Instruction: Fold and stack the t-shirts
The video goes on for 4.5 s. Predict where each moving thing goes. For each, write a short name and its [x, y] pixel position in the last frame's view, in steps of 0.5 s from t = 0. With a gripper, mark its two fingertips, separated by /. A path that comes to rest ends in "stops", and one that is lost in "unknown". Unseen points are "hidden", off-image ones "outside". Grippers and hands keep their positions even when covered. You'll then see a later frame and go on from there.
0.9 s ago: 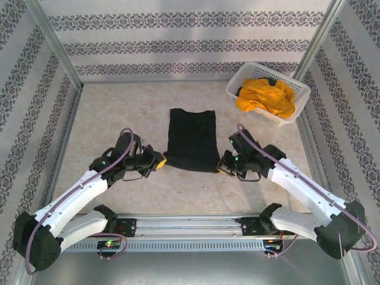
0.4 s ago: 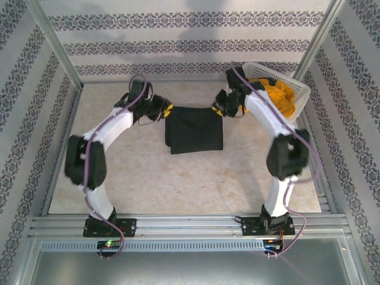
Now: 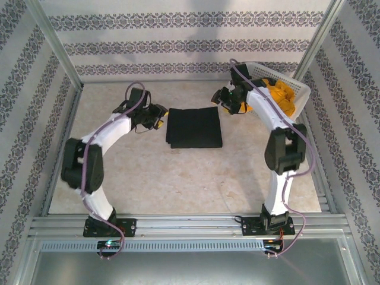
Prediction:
black t-shirt: [194, 128] [194, 128] [194, 126] [152, 113] [117, 102] stops
robot's left gripper: [163, 121]/[167, 114] [194, 156]/[199, 146] [198, 144]/[199, 140] [159, 126]/[159, 126] [115, 117]/[115, 117] [114, 114]/[114, 114] [112, 124]/[116, 107] [95, 129]/[114, 116] [102, 147]/[123, 143] [107, 136]/[128, 133]
robot's right gripper: [214, 103]/[223, 109] [222, 134]/[231, 142] [225, 136]/[233, 144] [226, 137]/[233, 145] [216, 139]/[224, 146] [211, 131]/[219, 138] [209, 121]/[223, 133] [247, 114]/[266, 124] [257, 137]/[277, 142] [249, 131]/[269, 133]

